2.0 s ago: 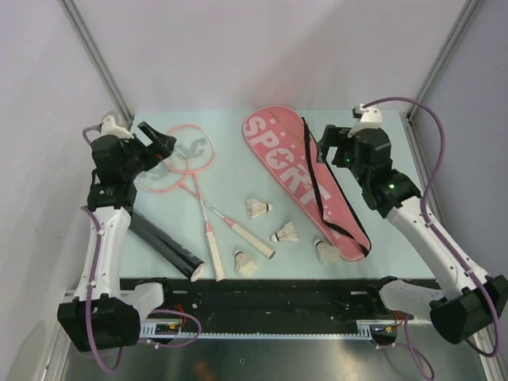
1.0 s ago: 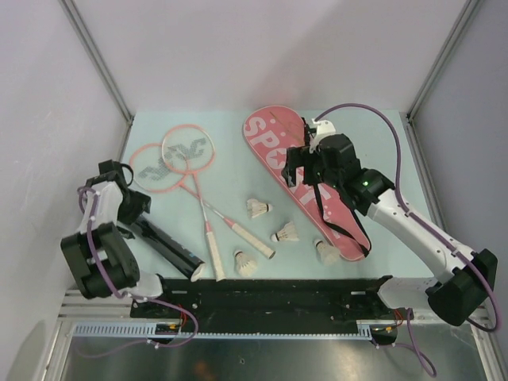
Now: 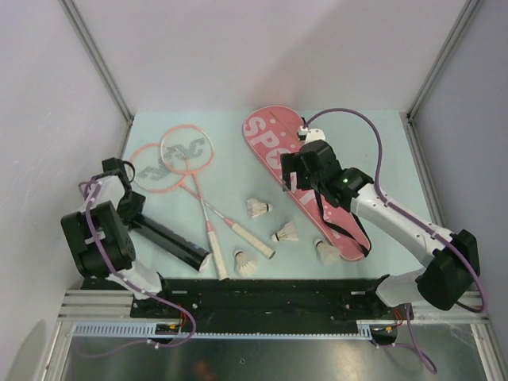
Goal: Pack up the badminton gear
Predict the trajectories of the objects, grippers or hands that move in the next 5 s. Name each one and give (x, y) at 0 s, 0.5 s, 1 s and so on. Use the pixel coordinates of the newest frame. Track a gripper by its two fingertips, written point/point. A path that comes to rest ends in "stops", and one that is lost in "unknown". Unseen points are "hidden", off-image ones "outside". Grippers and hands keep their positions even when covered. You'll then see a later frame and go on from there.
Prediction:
black shuttlecock tube: (167, 239) (161, 171) (207, 164) (185, 159) (191, 189) (207, 215) (215, 219) (217, 221) (214, 220) (211, 218) (208, 217)
clear round tube lid: (206, 262) hidden (208, 125) (182, 120) (200, 144) (234, 157) (247, 166) (253, 168) (271, 154) (290, 140) (306, 131)
robot's left gripper: (129, 229)/(138, 213) (131, 160)/(151, 147) (200, 150)/(221, 158) (176, 145)/(200, 151) (186, 168)/(207, 176) (214, 188)/(231, 198) (225, 192)/(239, 205) (229, 194)/(243, 208) (232, 182)/(247, 196) (238, 177)/(252, 192) (223, 187)/(238, 200)
robot's right gripper: (284, 179)/(312, 175) (290, 176)/(316, 170) (278, 170)/(300, 162) (274, 171)/(295, 163) (260, 176)/(278, 169) (267, 159)/(280, 161) (253, 161)/(257, 155) (247, 170)/(248, 168) (264, 156)/(264, 156) (273, 149)/(273, 149) (311, 124)/(311, 124)

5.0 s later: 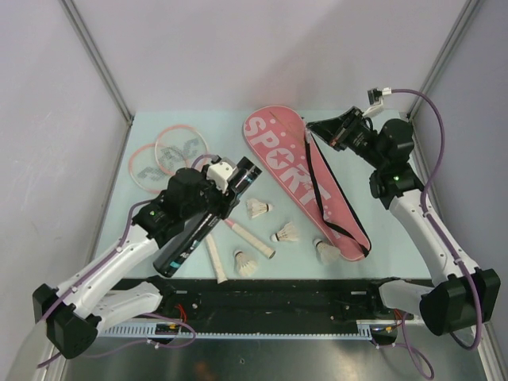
black shuttlecock tube: (208, 217) (207, 215) (205, 214) (195, 210) (177, 204) (178, 205) (188, 207) (206, 217) (218, 225) stops
clear round tube lid: (306, 131) hidden (366, 179) (366, 179) (366, 179) (366, 179) (366, 179) (366, 179) (366, 179) hidden hidden
white feather shuttlecock: (259, 208) (259, 208) (259, 208) (259, 208) (259, 208) hidden hidden (282, 182) (287, 173) (275, 178) (262, 184)
robot's left gripper: (223, 187)/(238, 200) (220, 182)/(236, 195) (219, 184)/(235, 197) (196, 176)/(216, 186) (172, 174)/(195, 179) (173, 174)/(196, 179) (182, 175)/(204, 182) (217, 187)/(233, 201) (236, 203)/(246, 221) (238, 204)/(246, 223) (231, 202)/(242, 220)
robot's right gripper: (309, 124)/(309, 124) (363, 162)/(363, 162) (356, 170)/(369, 174) (260, 185)/(279, 183) (251, 200)/(266, 197) (247, 205)/(263, 199) (259, 199)/(259, 199) (320, 149)/(320, 149) (290, 175)/(290, 175) (267, 185)/(267, 185) (262, 184)/(272, 179)

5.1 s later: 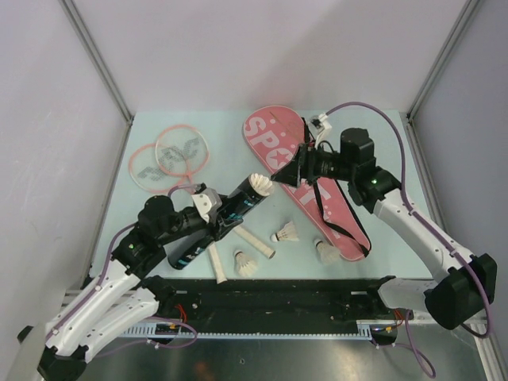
black shuttlecock tube: (219, 221) (229, 208) (223, 198) (221, 198) (214, 193) (207, 187) (203, 178) (198, 173) (197, 173) (201, 175) (216, 180)
white feather shuttlecock: (260, 185) (252, 174) (251, 163) hidden hidden hidden hidden hidden hidden hidden hidden
white feather shuttlecock: (245, 263) (245, 263) (254, 255) (254, 255) (254, 255) (254, 255) (254, 255) (254, 255) (252, 252) (256, 223) (276, 160)
robot's left gripper: (232, 199)/(242, 218) (233, 188)/(245, 206) (226, 177)/(240, 193) (225, 176)/(239, 193) (213, 171)/(230, 185) (199, 165)/(219, 177) (195, 148)/(217, 154) (190, 150)/(212, 156) (189, 152)/(211, 157) (191, 152)/(213, 158) (217, 159)/(235, 172)
robot's right gripper: (270, 178)/(281, 173) (258, 183)/(268, 176) (273, 146)/(286, 142) (236, 165)/(252, 158) (285, 142)/(303, 137) (269, 256)/(282, 247) (253, 251)/(266, 244) (249, 261)/(261, 259) (244, 254)/(255, 253) (250, 249)/(250, 249) (291, 155)/(291, 155)

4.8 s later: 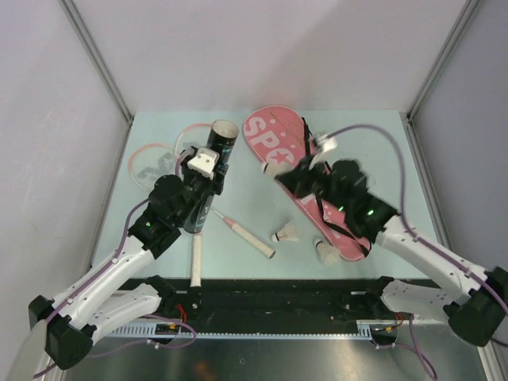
black shuttlecock tube: (211, 177) (225, 188) (226, 189) (228, 192) (227, 193) (225, 189) (224, 187) (226, 189) (231, 192) (235, 194) (234, 197)
white feather shuttlecock: (275, 170) (279, 138) (261, 153) (260, 159) (257, 157) (253, 153) (252, 151) (253, 153) (259, 158) hidden hidden
white feather shuttlecock: (286, 233) (286, 233) (286, 233) (286, 233) (286, 233) (286, 233) (285, 232) (287, 200) (279, 157) (269, 154) (267, 158)
robot's left gripper: (207, 154)/(227, 164) (230, 168)/(244, 184) (233, 170)/(247, 187) (234, 173)/(247, 190) (231, 171)/(245, 187) (228, 167)/(243, 183) (229, 167)/(244, 183) (231, 168)/(245, 184) (238, 172)/(251, 190) (243, 176)/(255, 194) (243, 179)/(254, 197)
robot's right gripper: (275, 178)/(275, 178) (284, 145)/(284, 145) (263, 157)/(263, 157) (242, 163)/(251, 158) (287, 143)/(300, 140) (296, 207)/(310, 208) (283, 220)/(292, 220) (291, 198)/(291, 198) (288, 130)/(288, 130) (261, 159)/(261, 159) (247, 169)/(257, 163)

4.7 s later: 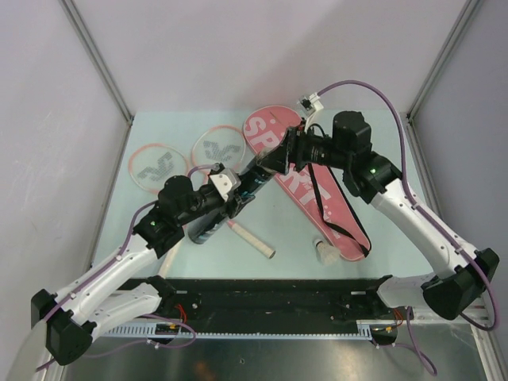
white feather shuttlecock: (326, 252) (326, 252) (326, 252) (326, 252) (326, 252) (326, 252) (326, 252) (326, 252) (318, 240) (304, 187) (293, 166)
robot's right gripper: (256, 162)/(267, 155) (244, 172)/(253, 165) (274, 130)/(282, 124) (244, 153)/(244, 153) (280, 134)/(280, 134) (252, 165)/(252, 165) (319, 165)/(342, 161) (327, 245)/(344, 257) (320, 240)/(320, 240) (296, 174)/(296, 174) (288, 167)/(288, 167)

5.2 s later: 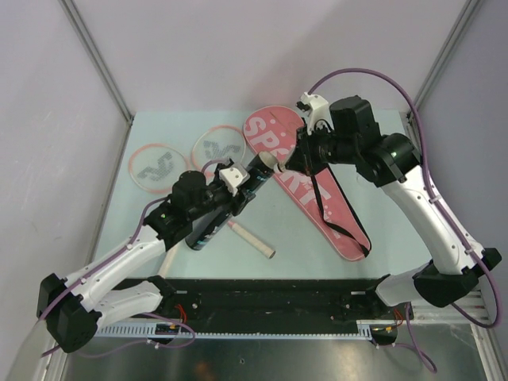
black shuttlecock tube: (231, 201) (238, 202) (240, 203) (242, 203) (243, 204) (241, 203) (241, 204) (244, 204) stops
clear round tube lid: (366, 179) (366, 179) (366, 179) (366, 179) (366, 179) hidden hidden hidden (366, 179) (364, 177) (312, 146)
white feather shuttlecock: (290, 165) (281, 165) stops
robot's left gripper: (243, 178)/(255, 195) (250, 181)/(261, 199) (250, 183)/(261, 201) (253, 184)/(263, 202) (254, 184)/(264, 202) (253, 185)/(263, 203) (251, 183)/(262, 201) (254, 182)/(265, 200) stops
robot's right gripper: (287, 165)/(287, 165) (286, 164)/(286, 164) (268, 171)/(278, 166) (274, 167)/(284, 160) (281, 166)/(281, 166) (262, 178)/(262, 178) (279, 162)/(289, 158) (352, 141)/(369, 149) (359, 176)/(365, 179) (357, 176)/(357, 176) (315, 144)/(315, 144)

